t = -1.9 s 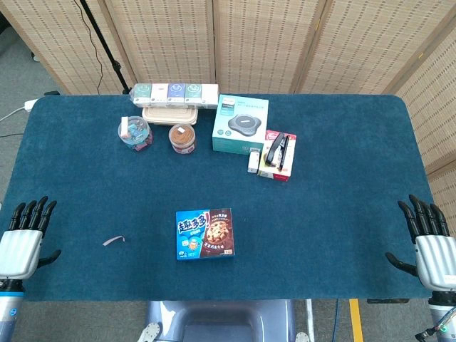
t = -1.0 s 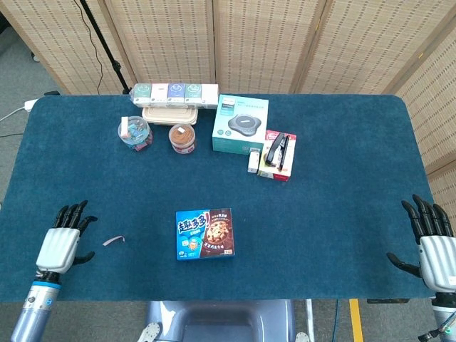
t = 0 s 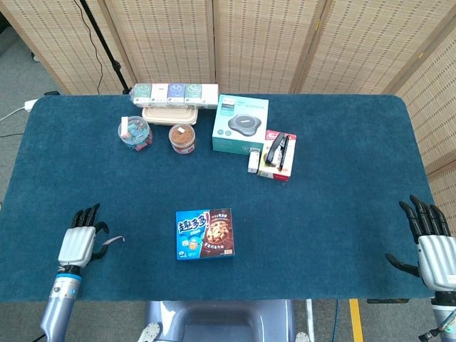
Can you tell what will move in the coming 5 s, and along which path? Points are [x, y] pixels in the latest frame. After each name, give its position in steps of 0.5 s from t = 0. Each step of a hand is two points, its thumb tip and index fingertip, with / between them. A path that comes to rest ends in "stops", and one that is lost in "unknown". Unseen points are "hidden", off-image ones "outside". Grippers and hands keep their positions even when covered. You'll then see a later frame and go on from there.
pink sticky label: [113, 240] [113, 240] [113, 241] [113, 243] [114, 241] [126, 232] [153, 226] hidden hidden hidden [204, 221]
left robot hand: [107, 245]/[108, 232] [108, 244]/[108, 238] [108, 243]/[109, 239] [108, 243]/[109, 240] [110, 239]/[111, 236] [122, 229]/[124, 225] [149, 223]/[152, 219] [182, 222]/[185, 217] [198, 222]/[202, 217] [203, 222]/[212, 209] [189, 221]/[204, 186]

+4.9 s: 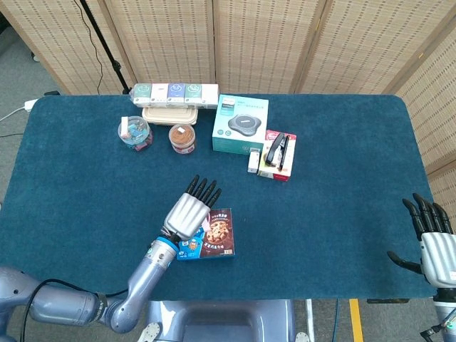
left robot hand: [204, 222]/[220, 190] [150, 219]/[161, 176] [101, 221]/[105, 170] [73, 230]/[68, 175] [70, 230]/[64, 176] [66, 230]/[59, 175] [63, 230]/[55, 175] [61, 233]/[53, 177] stops
right robot hand: [388, 252]/[403, 199] [385, 255]/[395, 203] [372, 253]/[372, 207] [331, 244]/[315, 213] [274, 239]/[255, 218] [238, 236]/[223, 221] [217, 236]/[204, 223] [212, 237]/[201, 224] stops

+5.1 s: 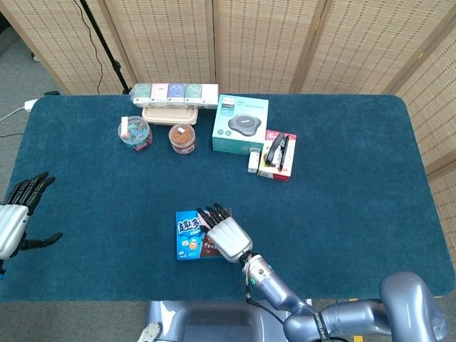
pink sticky label: [204, 221] [204, 221] [206, 222] [207, 223] [210, 225] [212, 230] [208, 235] [206, 237] [207, 237] [209, 237] [211, 236]
right robot hand: [211, 237]/[201, 227] [212, 237]/[201, 227] [215, 238]/[204, 227] [217, 239]/[206, 229] [220, 240]/[208, 230] [222, 244]/[210, 234] [222, 244]/[210, 234] [224, 243]/[213, 234] stops

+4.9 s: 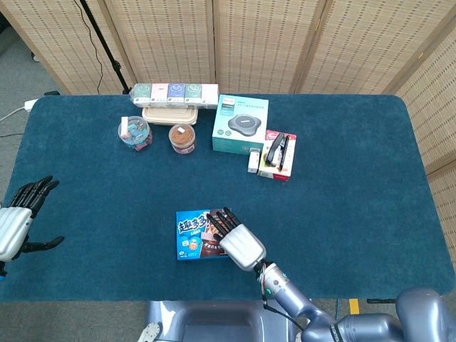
left robot hand: [64, 237]/[58, 182] [64, 238]/[59, 182] [63, 238]/[58, 182] [64, 238]/[59, 183] [64, 239]/[60, 183] [64, 239]/[60, 183] [63, 238]/[59, 183] [63, 238]/[59, 183] [63, 239]/[59, 183] [63, 239]/[59, 184] [56, 245]/[45, 190]
right robot hand: [224, 244]/[214, 235] [224, 244]/[214, 235] [220, 248]/[211, 239] [223, 248]/[214, 239] [226, 247]/[216, 238] [225, 247]/[216, 238] [225, 246]/[215, 238] [226, 243]/[217, 235] [225, 247]/[216, 239] [246, 236]/[228, 212] [314, 243]/[305, 199]

